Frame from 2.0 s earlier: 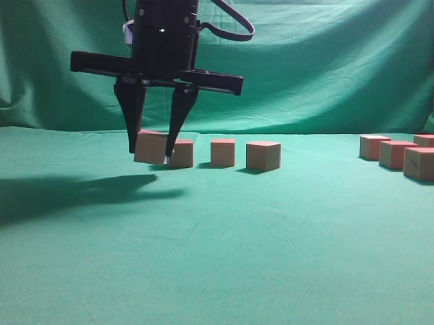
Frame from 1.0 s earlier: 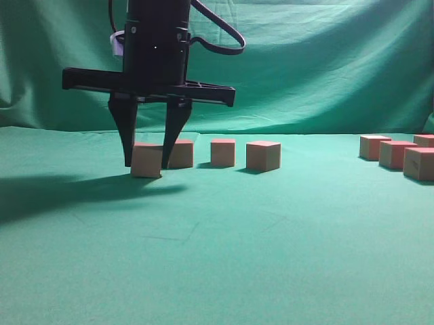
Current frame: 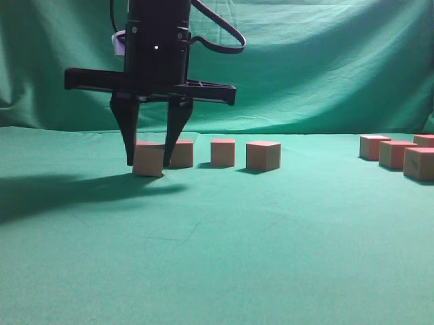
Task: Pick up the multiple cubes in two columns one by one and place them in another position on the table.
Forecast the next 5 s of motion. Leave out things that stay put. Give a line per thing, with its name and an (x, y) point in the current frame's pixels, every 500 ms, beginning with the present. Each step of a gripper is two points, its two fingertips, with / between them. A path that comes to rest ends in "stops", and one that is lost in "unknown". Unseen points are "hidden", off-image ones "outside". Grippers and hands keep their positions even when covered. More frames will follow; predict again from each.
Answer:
pink cube: (149, 159) (149, 148) (155, 156) (155, 158) stops
black gripper: (130, 165)/(166, 167) (131, 154)/(166, 155) (137, 163)/(172, 163) (137, 165)/(172, 165) (136, 166)/(172, 166) (117, 148)/(178, 151) (97, 99)/(178, 107) (92, 21)/(165, 36) outside outside (410, 130)/(433, 128)

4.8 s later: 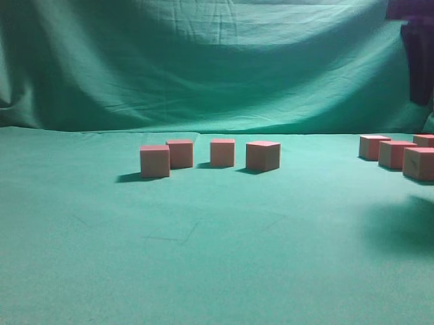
pink cube: (422, 164) (420, 159) (410, 140) (312, 92) (189, 114) (170, 152) (168, 160) (167, 164) (166, 167) stops
black gripper: (422, 104)/(433, 103) (399, 147)/(432, 145) (392, 137)/(427, 133) (294, 95)/(328, 88) (171, 118)/(206, 114) (154, 156)/(186, 151) (153, 165)/(184, 159) (135, 125)/(183, 123) (116, 80)/(182, 83) outside outside

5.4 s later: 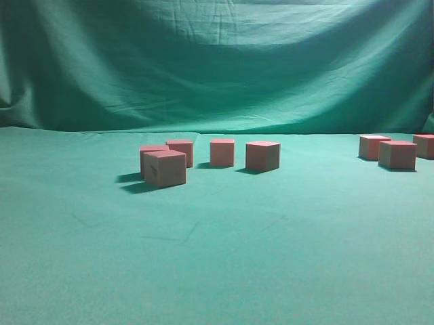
pink cube: hidden hidden hidden hidden hidden (235, 86) (207, 146) (200, 151) (202, 159) (204, 168) (205, 174)
black gripper: outside outside outside outside outside (222, 99)/(254, 98) (199, 161)/(225, 153) (192, 163)/(220, 153) (188, 163)/(227, 149) (184, 162)/(234, 145) (182, 162)/(239, 142)

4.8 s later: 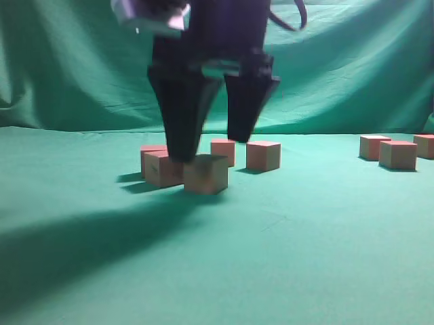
pink cube: (397, 155) (397, 155) (397, 155) (397, 155) (397, 155) (397, 155) (388, 131) (377, 101) (330, 82) (264, 100) (265, 137)
black gripper: (182, 162)/(239, 142) outside (425, 74)/(433, 76) (383, 101)/(432, 102) (367, 132)/(426, 131) (362, 163)/(418, 159) (357, 143)/(405, 133) (342, 115)/(396, 100) (293, 98)/(351, 83) (231, 113)/(283, 106) (238, 152)/(282, 143)

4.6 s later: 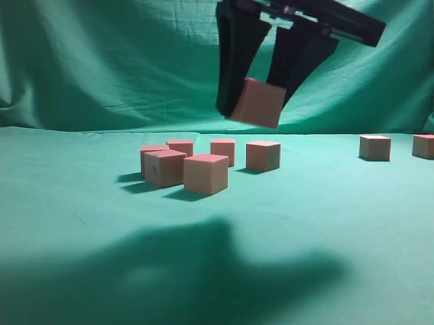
pink cube: (256, 103) (267, 145) (262, 161) (257, 176) (257, 181) stops
black gripper: (225, 116)/(275, 110) (241, 160)/(283, 150) (236, 175)/(278, 165) (232, 190)/(274, 180) (220, 194)/(291, 184) (203, 140)/(288, 135) (191, 65)/(269, 68) outside outside (433, 148)/(433, 145) (433, 160)/(433, 157)

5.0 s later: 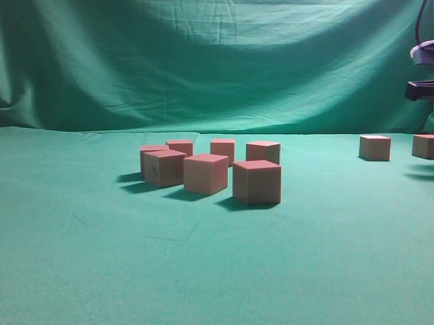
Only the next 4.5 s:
pink cube: hidden hidden hidden (288, 50) (260, 165) (255, 178) (253, 181) (254, 182) (259, 199) (259, 200)
black gripper: (433, 161)/(433, 158) outside outside (259, 58)/(319, 46) (239, 173)/(278, 159) (234, 187)/(271, 171) (234, 190)/(270, 173) (235, 191)/(271, 174) (239, 210)/(276, 189) (225, 218)/(289, 188)

